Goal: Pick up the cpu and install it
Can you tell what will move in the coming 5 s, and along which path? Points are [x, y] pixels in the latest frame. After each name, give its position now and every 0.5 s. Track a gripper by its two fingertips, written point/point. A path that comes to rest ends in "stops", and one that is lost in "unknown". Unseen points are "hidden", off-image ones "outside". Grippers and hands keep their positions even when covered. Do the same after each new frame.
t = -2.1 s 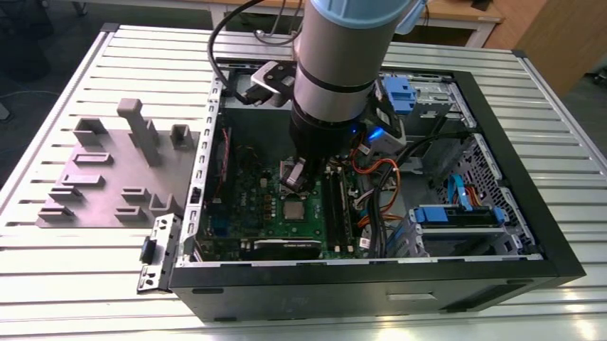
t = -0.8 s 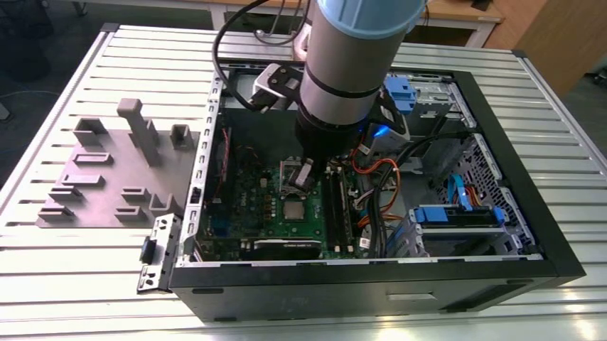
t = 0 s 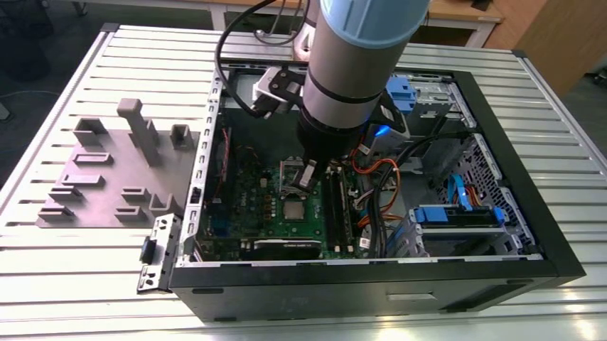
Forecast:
gripper: [314, 183]/[314, 183] [315, 181]/[315, 182] [316, 178]/[316, 178] [316, 177]/[316, 178] [316, 177]/[316, 178] [316, 177]/[316, 178] [318, 172]/[318, 172] stops

